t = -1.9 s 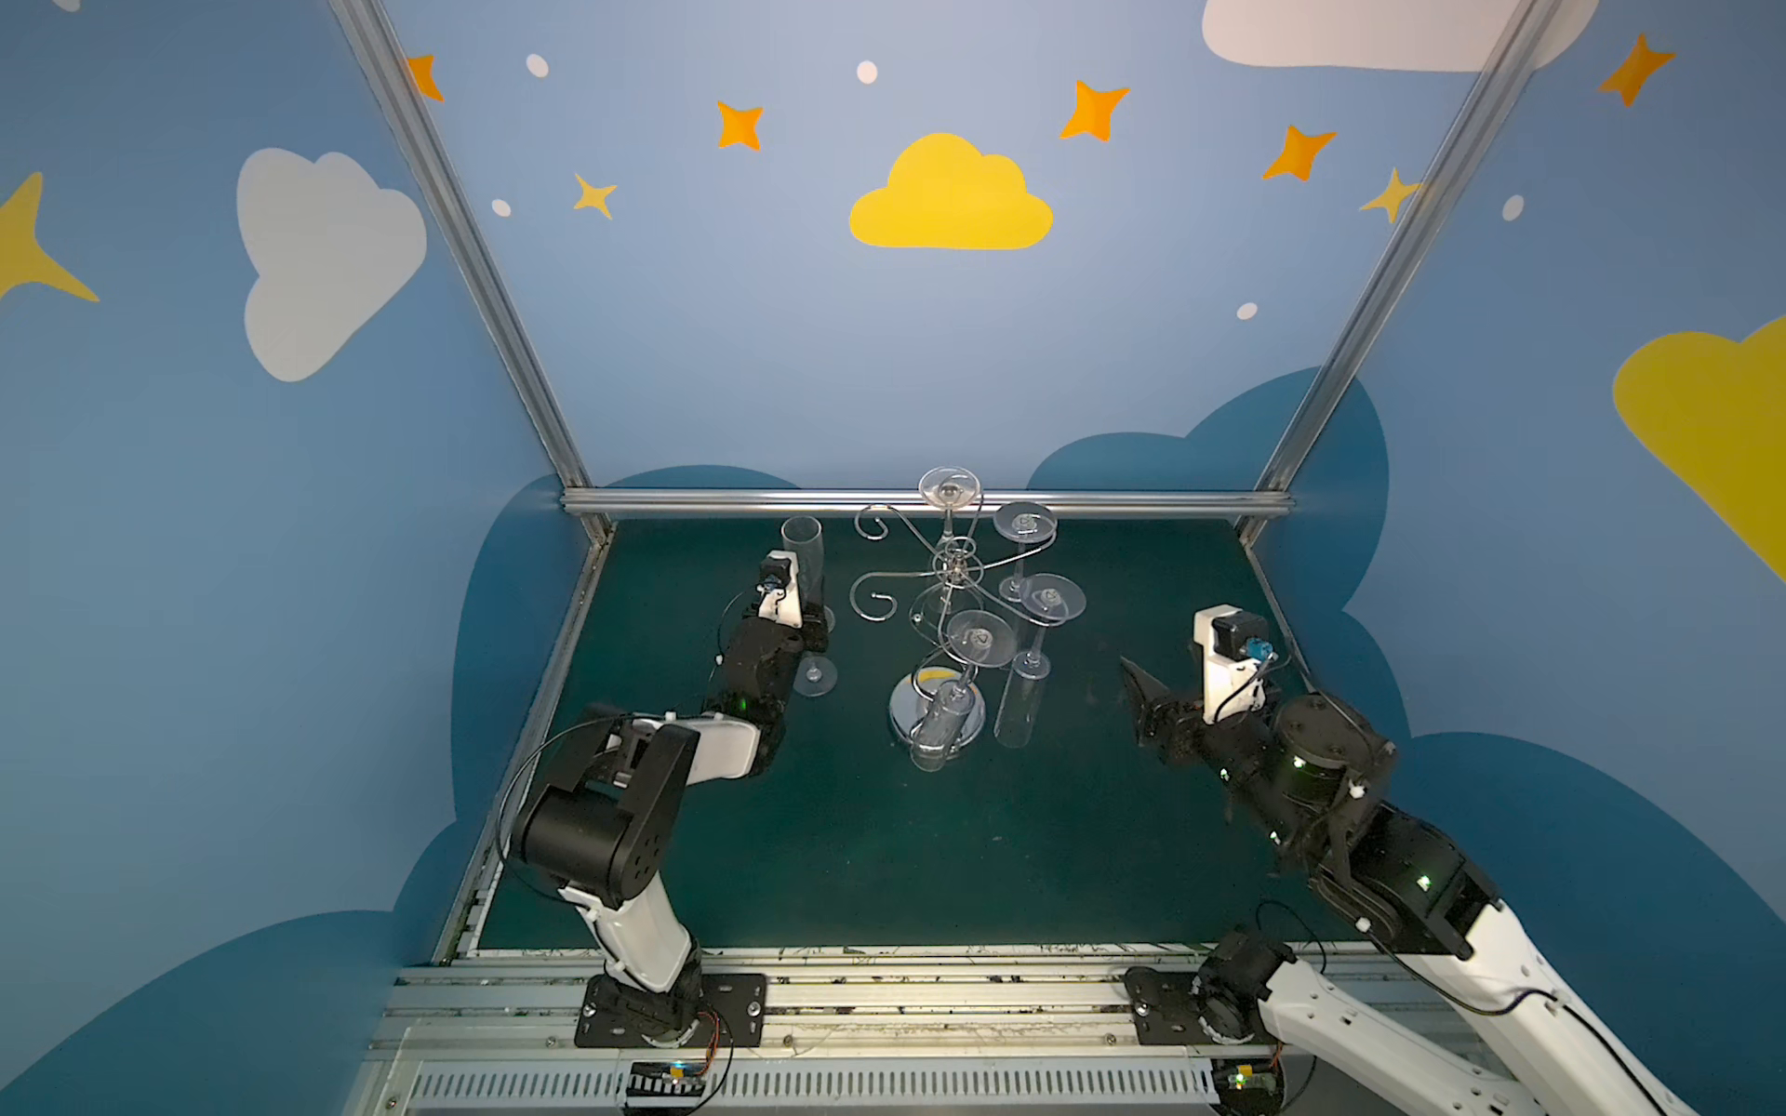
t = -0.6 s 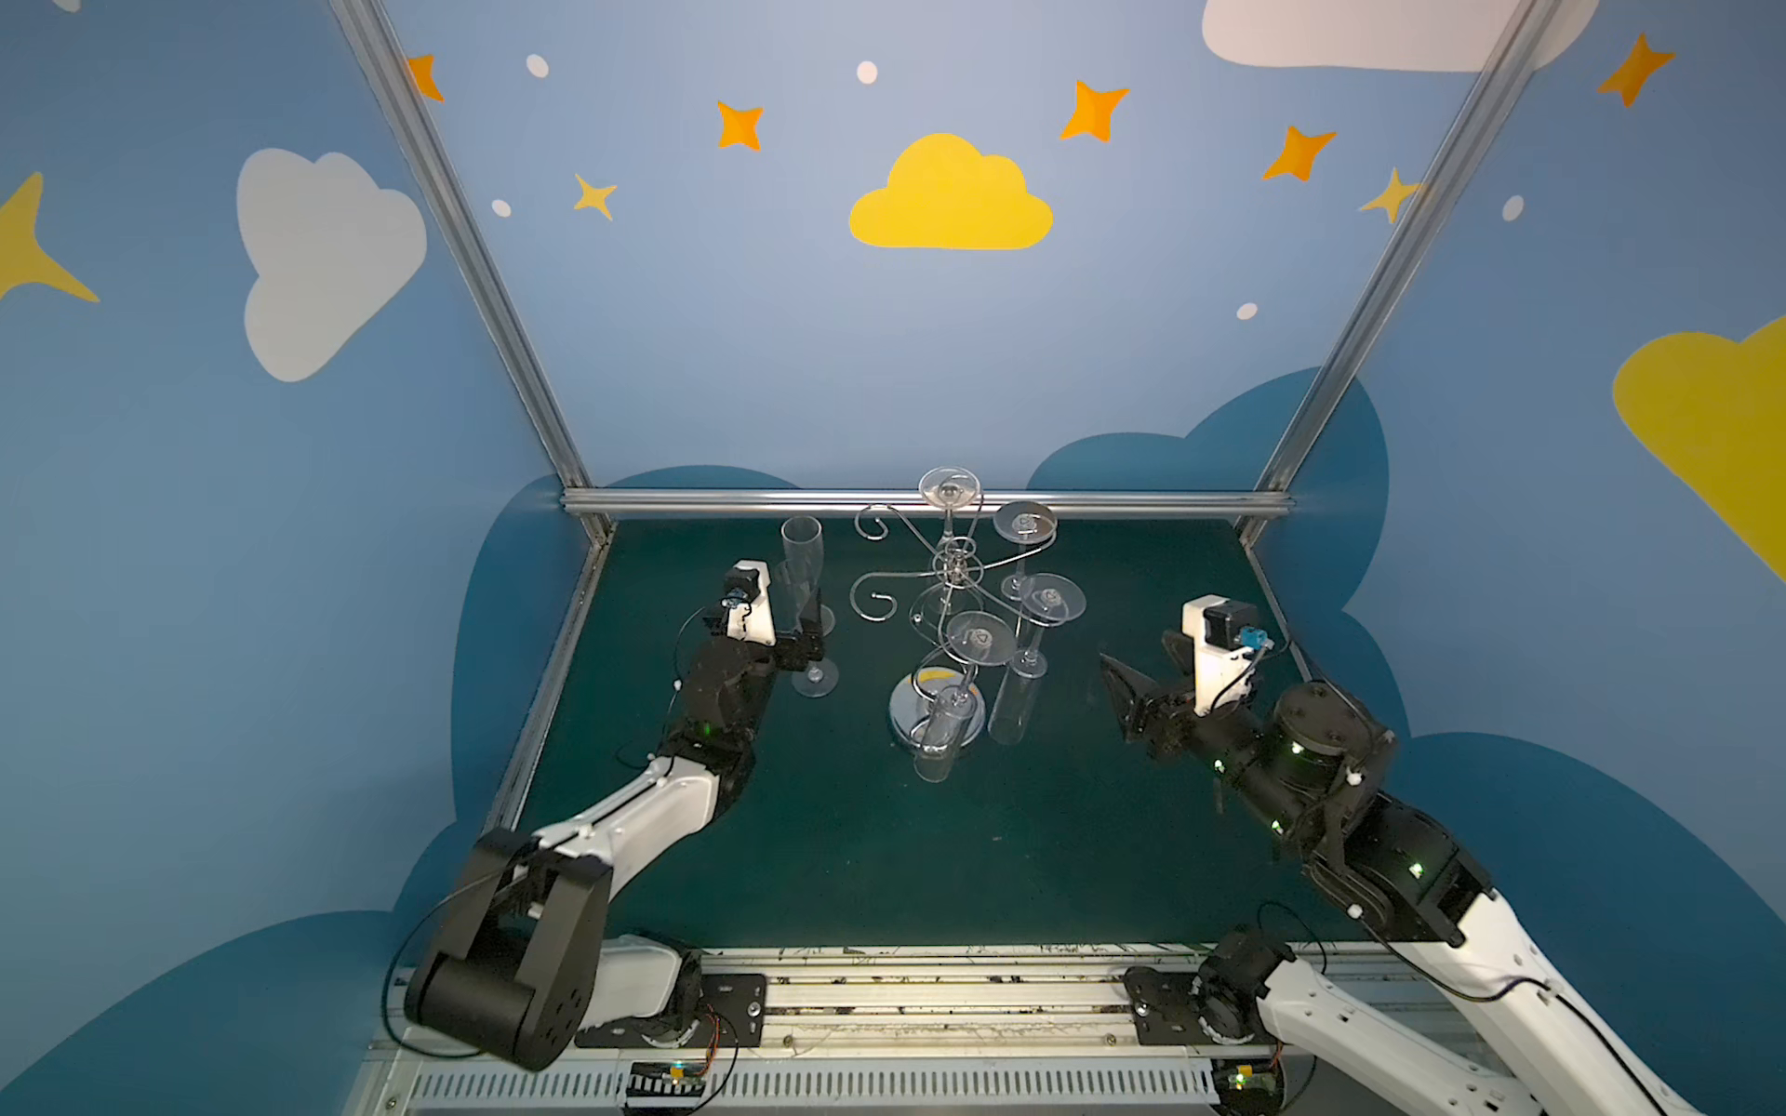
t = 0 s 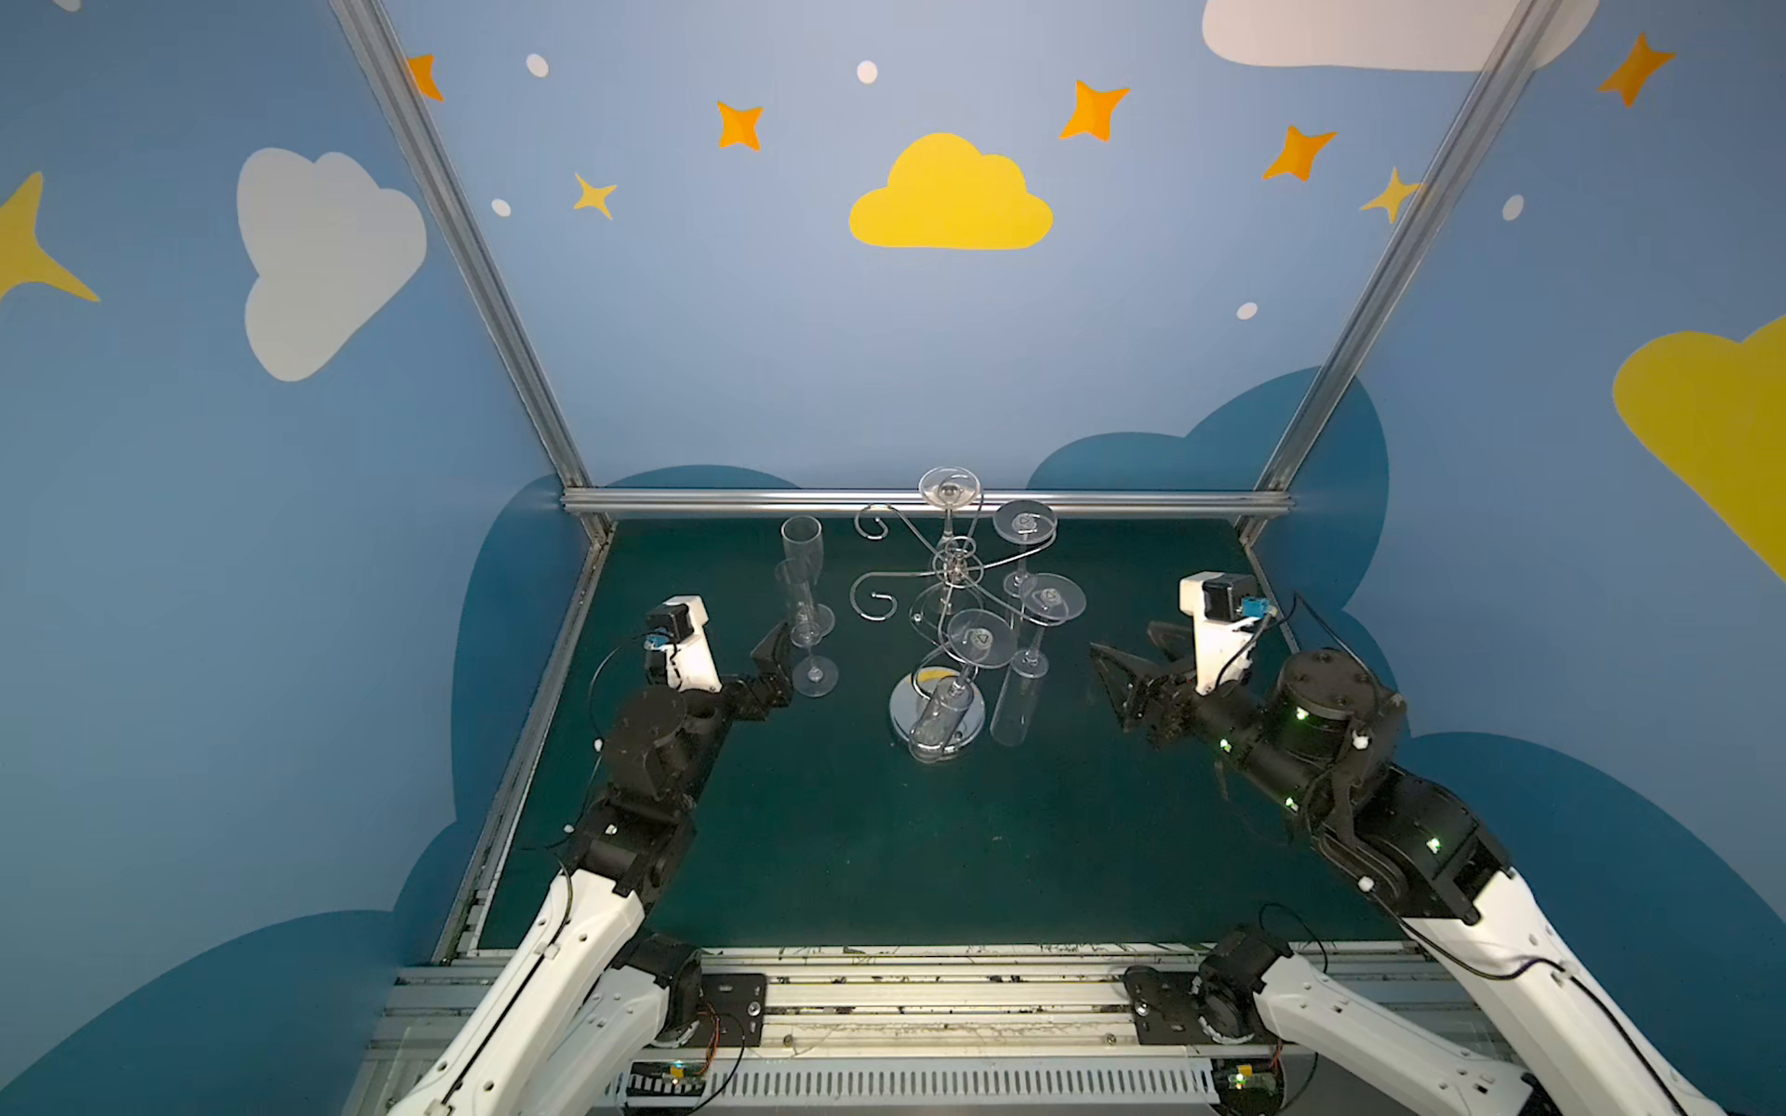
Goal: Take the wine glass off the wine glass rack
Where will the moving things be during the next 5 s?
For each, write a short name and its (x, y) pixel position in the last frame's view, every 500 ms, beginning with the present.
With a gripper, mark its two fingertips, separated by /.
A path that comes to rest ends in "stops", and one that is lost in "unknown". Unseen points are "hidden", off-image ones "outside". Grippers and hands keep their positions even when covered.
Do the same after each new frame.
left gripper: (773, 631)/(790, 633) (771, 652)/(783, 654) (773, 670)/(781, 675) (774, 680)/(781, 685) stops
right gripper: (1091, 644)/(1097, 658) (1049, 637)/(1053, 651) (1010, 639)/(1013, 653) (996, 638)/(1001, 651) (988, 636)/(994, 648) (988, 642)/(991, 650) (986, 643)/(989, 651) (986, 643)/(989, 650) (981, 629)/(984, 634) (978, 607)/(981, 613) (991, 603)/(994, 609)

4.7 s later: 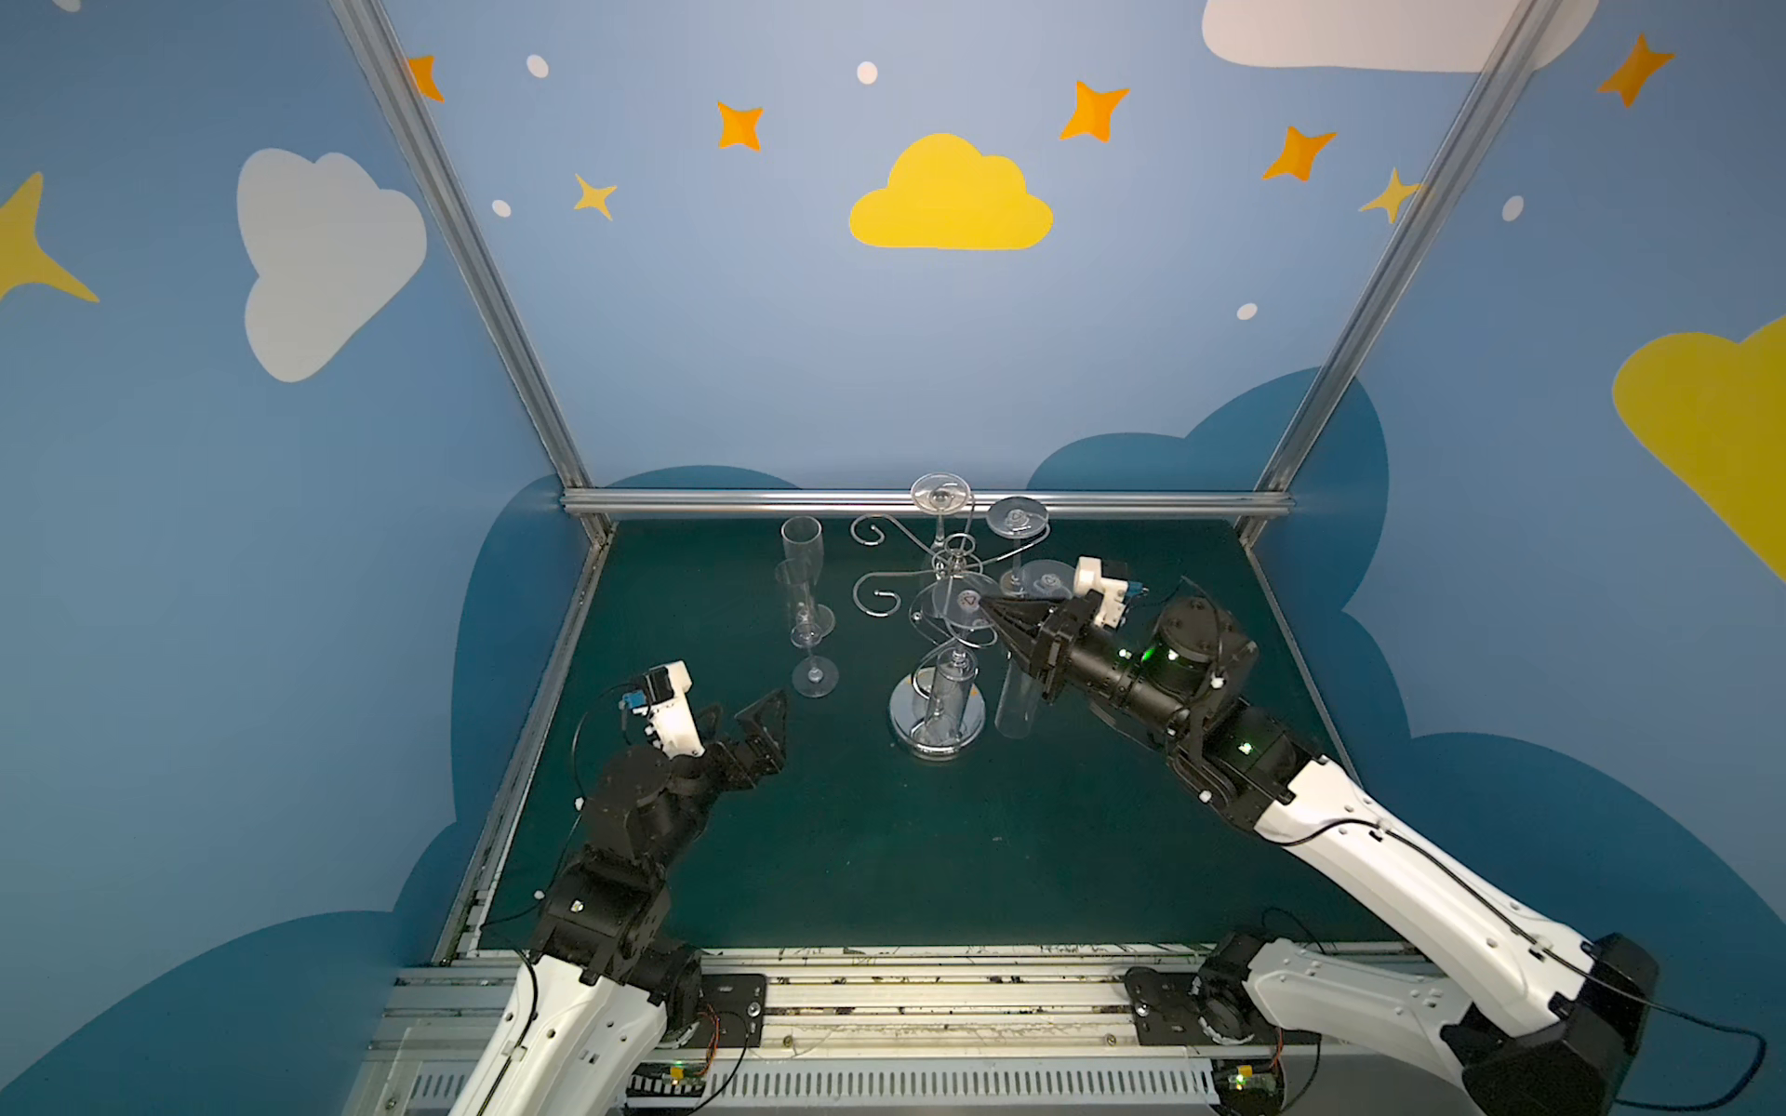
clear wine glass: (954, 672) (974, 681) (1041, 720) (1194, 705) (1150, 557) (988, 575) (917, 593) (905, 592) (902, 597) (878, 600) (900, 615)
left gripper: (781, 689)/(787, 695) (779, 689)/(784, 695) (770, 689)/(779, 695) (765, 666)/(776, 672) (806, 641)/(815, 649) (856, 649)/(891, 679) (922, 668)/(945, 704) (932, 680)/(941, 693) stops
right gripper: (979, 597)/(982, 603) (1002, 608)/(1005, 614) (1074, 650)/(1077, 656) (1180, 661)/(1177, 666) (1094, 619)/(1091, 617) (976, 718)/(976, 713) (921, 749)/(921, 741) (908, 745)/(908, 737) (907, 750)/(907, 742) (933, 774)/(969, 682) (1003, 721)/(1070, 605)

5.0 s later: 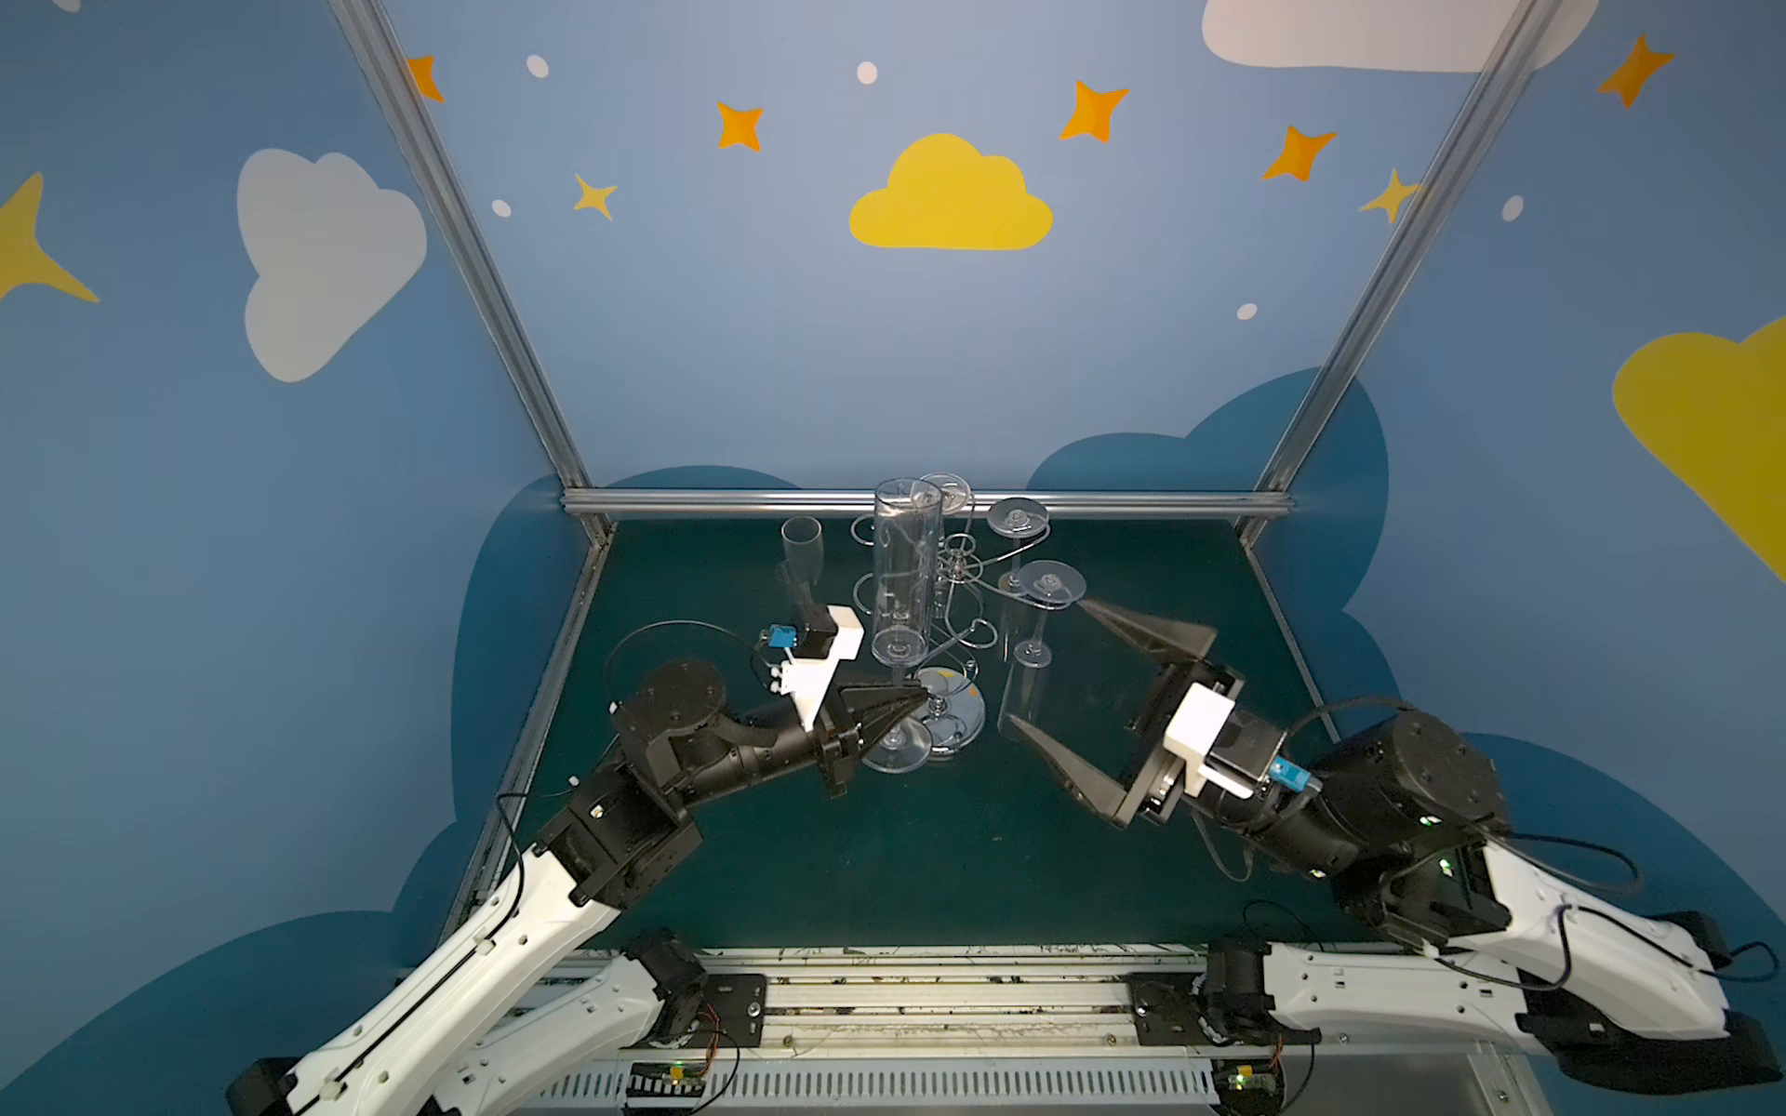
clear wine glass: (901, 617) (957, 648) (994, 653) (1002, 653) (1007, 658) (1045, 678) (1130, 719) (1162, 738) (1131, 682) (1105, 611) (1086, 581)
left gripper: (924, 686)/(929, 695) (952, 700)/(961, 708) (963, 695)/(971, 706) (968, 692)/(977, 703) (932, 674)/(984, 710) (894, 661)/(969, 716) (855, 652)/(922, 719) (837, 644)/(902, 710) (829, 629)/(904, 682) (823, 610)/(900, 655) (816, 601)/(891, 644)
right gripper: (1007, 717)/(1077, 600) (989, 635)/(1056, 545) (966, 617)/(1027, 552) (974, 605)/(1016, 566) (976, 614)/(1016, 573) (1013, 633)/(1053, 596) (1099, 665)/(1144, 641) (1127, 682)/(1174, 674) (1118, 618)/(1159, 615) (1097, 557)/(1136, 556) (1076, 531)/(1118, 531)

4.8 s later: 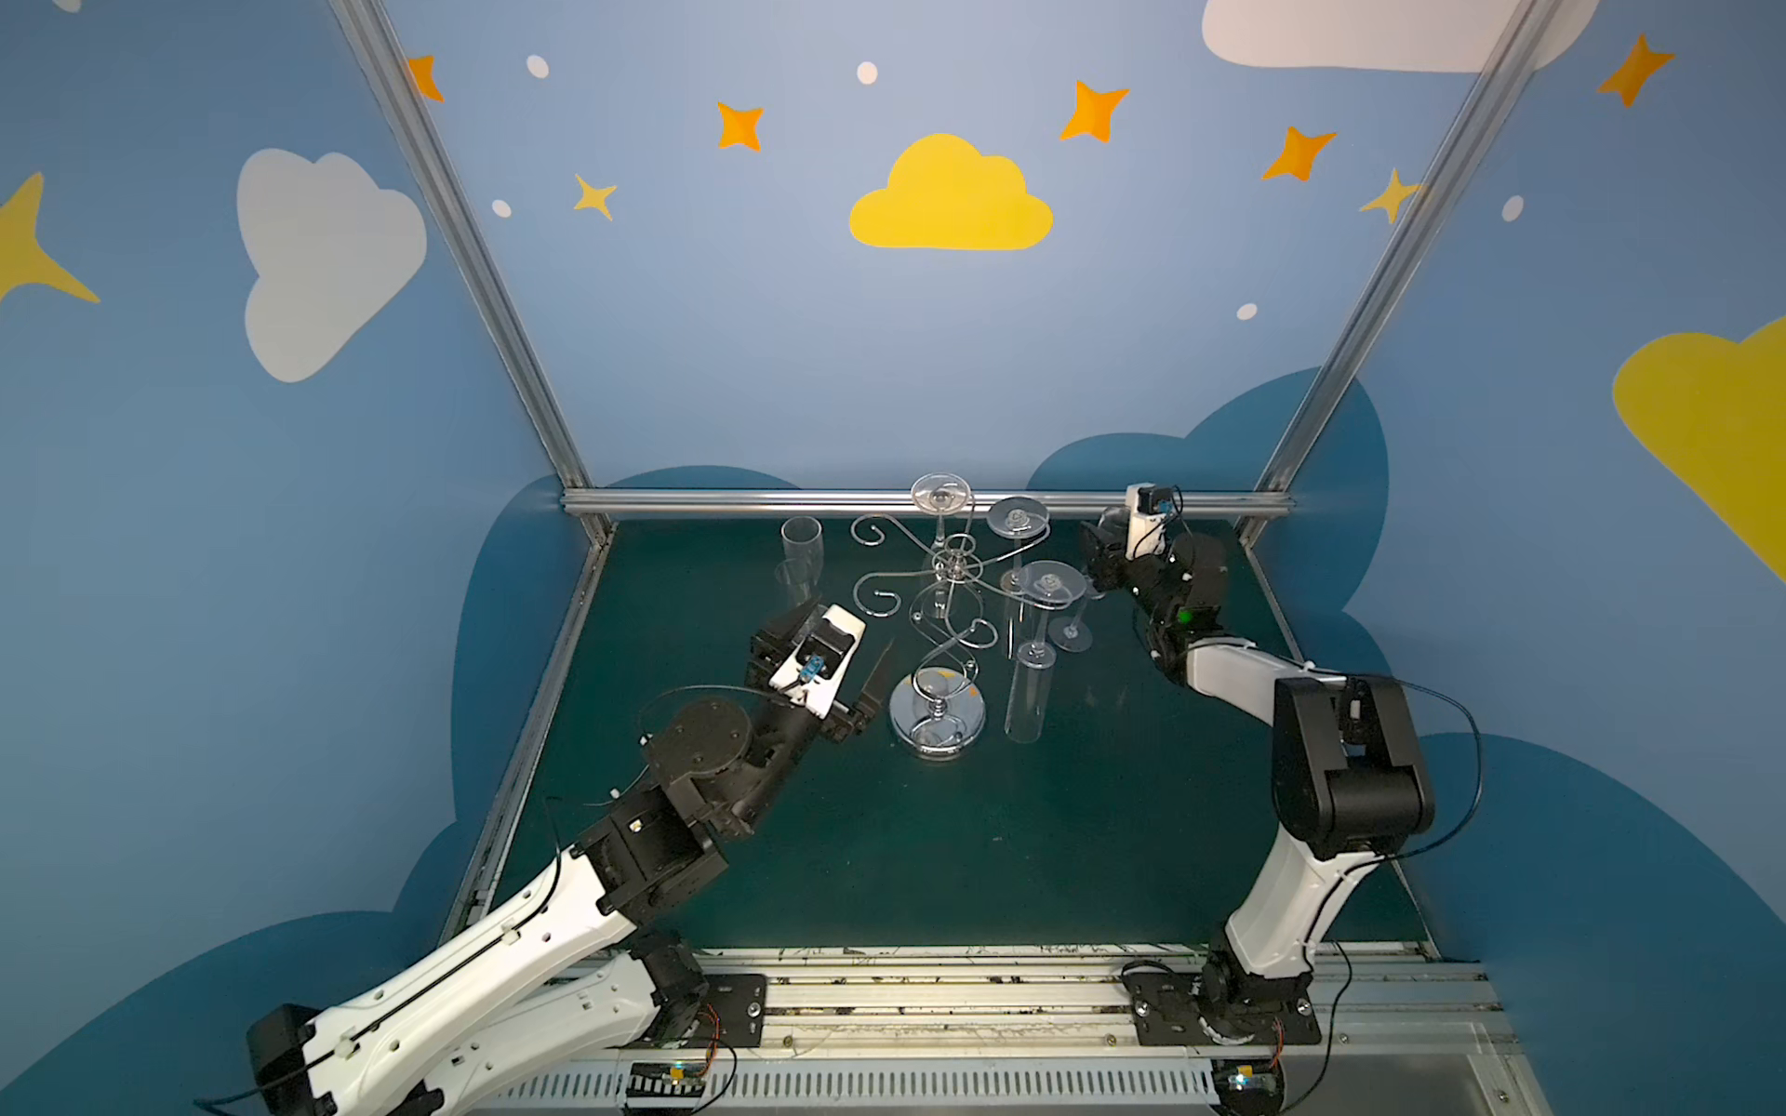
left gripper: (818, 603)/(893, 644) (813, 598)/(888, 642) (801, 604)/(876, 651) (789, 626)/(860, 666) (793, 643)/(861, 683) (800, 658)/(867, 699) (801, 668)/(867, 709) (793, 671)/(860, 709) (785, 674)/(852, 709) stops
right gripper: (1083, 530)/(1122, 530) (1066, 532)/(1113, 532) (1063, 540)/(1117, 537) (1090, 526)/(1135, 534) (1091, 540)/(1120, 555) (1084, 564)/(1097, 583) (1076, 576)/(1079, 596) (1065, 571)/(1069, 587) (1054, 566)/(1059, 578) stops

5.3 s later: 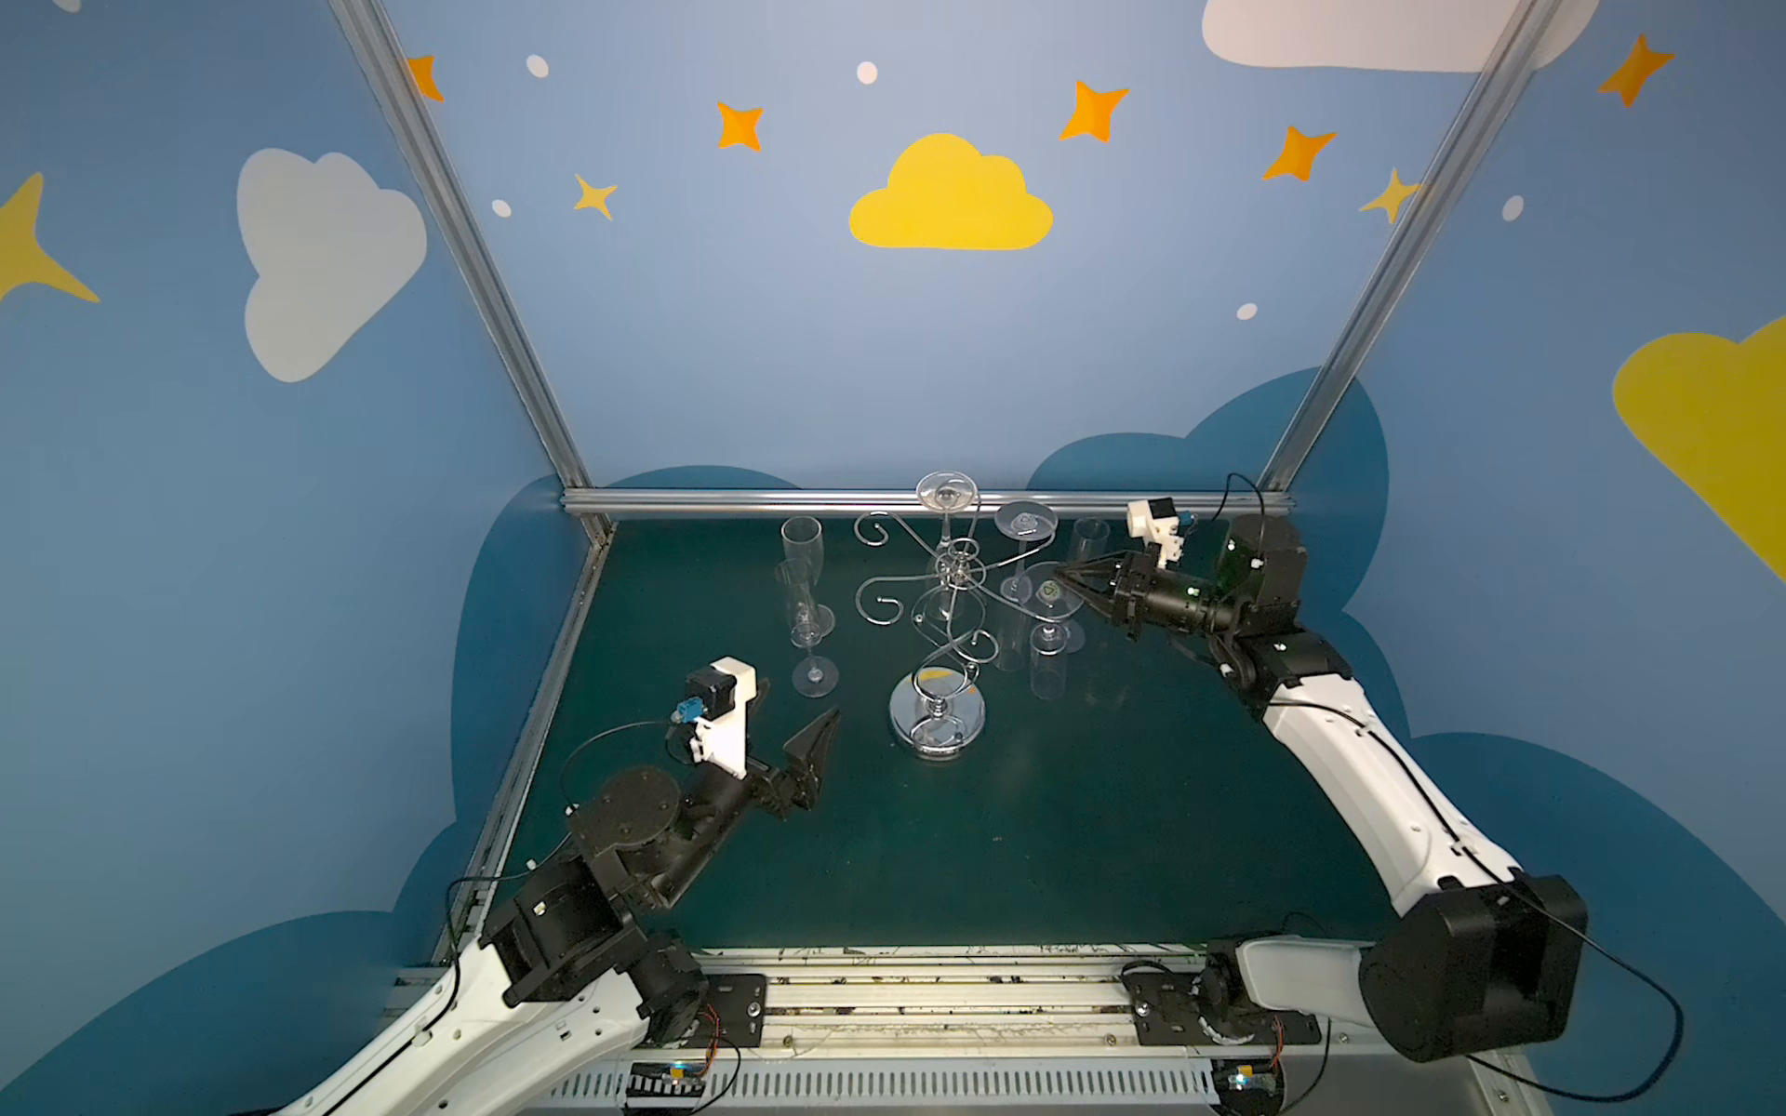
clear wine glass: (1049, 639) (1043, 639) (1037, 639) (1029, 636) (1013, 622) (1055, 609) (1150, 599) (1202, 547) (1122, 520) (1062, 517) (985, 582)
left gripper: (773, 672)/(840, 706) (771, 674)/(838, 708) (769, 676)/(836, 710) (766, 679)/(833, 712) (756, 686)/(826, 717) (753, 689)/(823, 717) (752, 687)/(821, 715) (762, 677)/(829, 706) (797, 659)/(866, 696) (863, 634)/(925, 686) (931, 624)/(971, 677)
right gripper: (1055, 566)/(1058, 575) (1056, 563)/(1059, 571) (1057, 560)/(1060, 567) (1054, 553)/(1057, 559) (1035, 530)/(1038, 536) (1080, 526)/(1083, 531) (1148, 537)/(1150, 543) (1132, 536)/(1130, 539) (1043, 600)/(1043, 594) (994, 651)/(997, 644) (947, 724)/(950, 716)

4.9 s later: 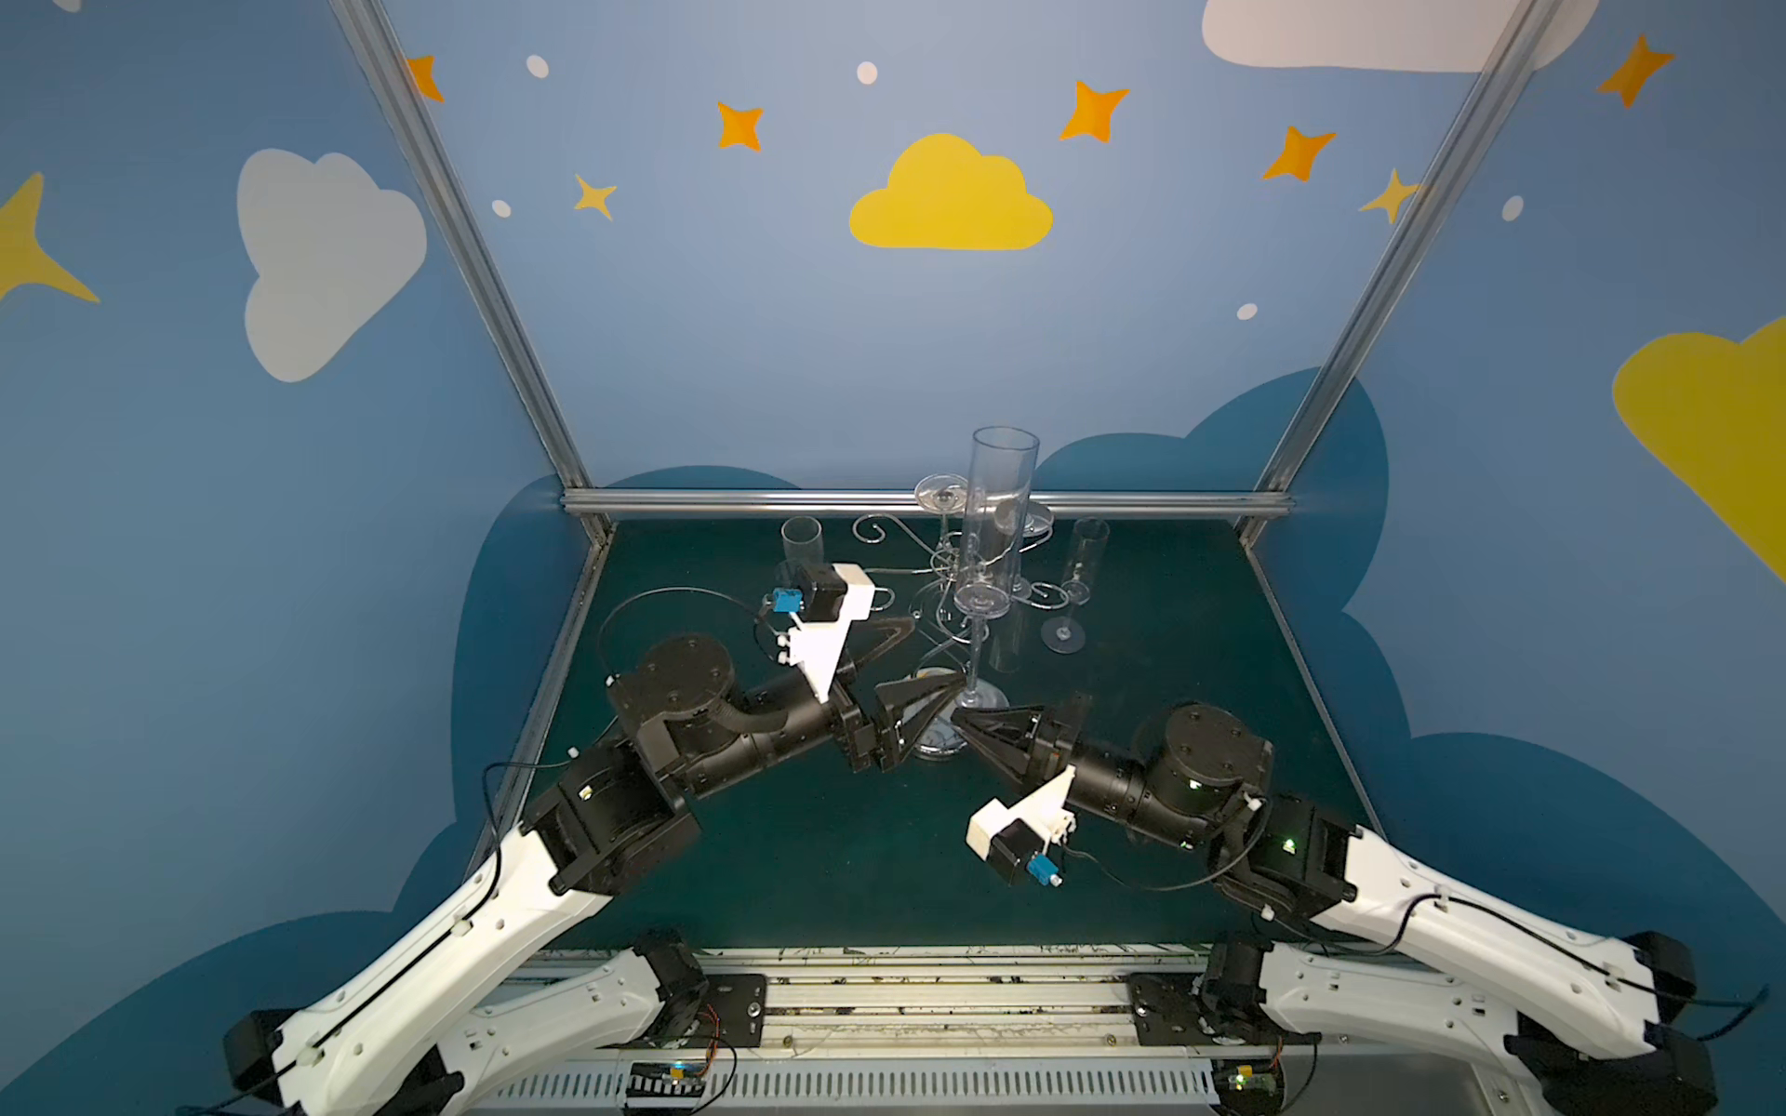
clear wine glass: (988, 578) (974, 600) (963, 591) (952, 600) (941, 600) (924, 611) (946, 642) (958, 648) (969, 652) (977, 658) (1072, 689)
left gripper: (921, 617)/(966, 675) (974, 653)/(994, 684) (977, 658)/(982, 670) (971, 664)/(977, 672) (960, 664)/(966, 672) (935, 672)/(941, 681) (938, 692)/(943, 700) (936, 694)/(941, 702) (940, 695)/(945, 705) (924, 678)/(966, 723) (860, 661)/(932, 725)
right gripper: (952, 720)/(954, 711) (929, 742)/(932, 734) (932, 745)/(935, 737) (921, 773)/(943, 711) (960, 778)/(1007, 697) (1032, 734)/(1122, 611) (1016, 639)/(1094, 530) (974, 623)/(1042, 540) (959, 610)/(1008, 554) (960, 608)/(999, 564) (1061, 644)/(1086, 597)

